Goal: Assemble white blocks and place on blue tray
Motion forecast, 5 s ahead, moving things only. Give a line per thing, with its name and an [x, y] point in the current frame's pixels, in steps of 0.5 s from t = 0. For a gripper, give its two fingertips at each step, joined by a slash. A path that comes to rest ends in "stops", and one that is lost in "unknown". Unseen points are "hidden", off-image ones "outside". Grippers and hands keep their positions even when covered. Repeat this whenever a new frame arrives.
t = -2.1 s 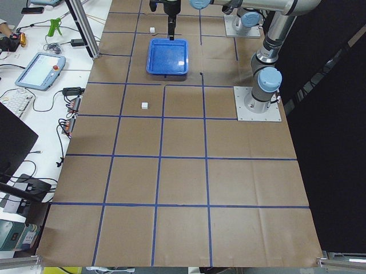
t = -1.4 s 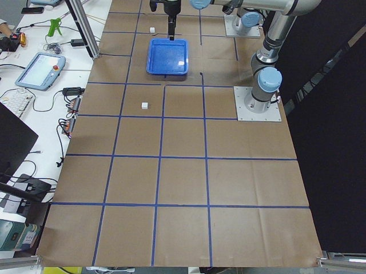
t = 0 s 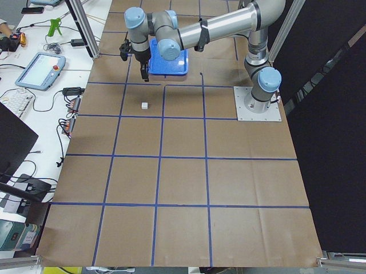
white block: [145, 106] [145, 106] [145, 106] [145, 100] [145, 95] [147, 86] [157, 62] [161, 57] [164, 56] [166, 56] [167, 58]
robot's left gripper: [148, 81]/[148, 68] [140, 101]/[141, 89] [144, 108]/[145, 96] [144, 110]/[145, 100] [144, 107]/[145, 102] [146, 87]/[148, 83] [155, 64]/[156, 60] [164, 58]/[166, 55] [163, 58]/[167, 56] [161, 58]/[166, 57] [166, 59]/[171, 59]
robot's right gripper: outside outside outside [158, 2]/[145, 3] [155, 15]/[143, 16] [157, 25]/[145, 25] [159, 30]/[147, 30] [158, 31]/[148, 31] [156, 32]/[150, 32] [154, 31]/[150, 31] [152, 26]/[147, 25]

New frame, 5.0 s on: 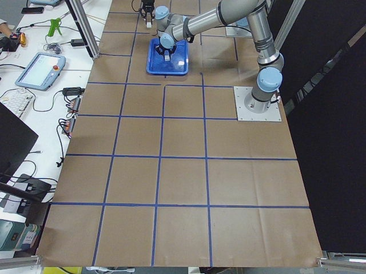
white block: [149, 25] hidden hidden hidden hidden [164, 45] [164, 47] [165, 51] [166, 54] stops
robot's left gripper: [165, 59]/[170, 59] [165, 59]/[173, 58] [160, 51]/[173, 50] [164, 42]/[178, 39] [169, 40]/[180, 34] [169, 40]/[174, 30] [171, 40]/[173, 29] stops
robot's right gripper: [152, 26]/[147, 26] [154, 20]/[150, 19] [162, 18]/[157, 18] [165, 22]/[160, 22] [164, 33]/[159, 32] [166, 45]/[161, 44] [167, 52]/[162, 51] [168, 55]/[164, 54] stops

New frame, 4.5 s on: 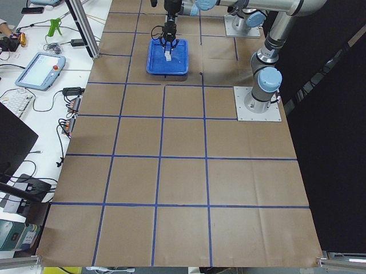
robot's right gripper: [170, 56]/[166, 55] [171, 56]/[166, 55] [171, 56]/[166, 56] [171, 57]/[166, 56] [172, 57]/[167, 56] [172, 57]/[167, 56] [172, 57]/[167, 56] [173, 57]/[167, 56] [173, 57]/[166, 56] [175, 52]/[163, 49] [173, 38]/[160, 36]

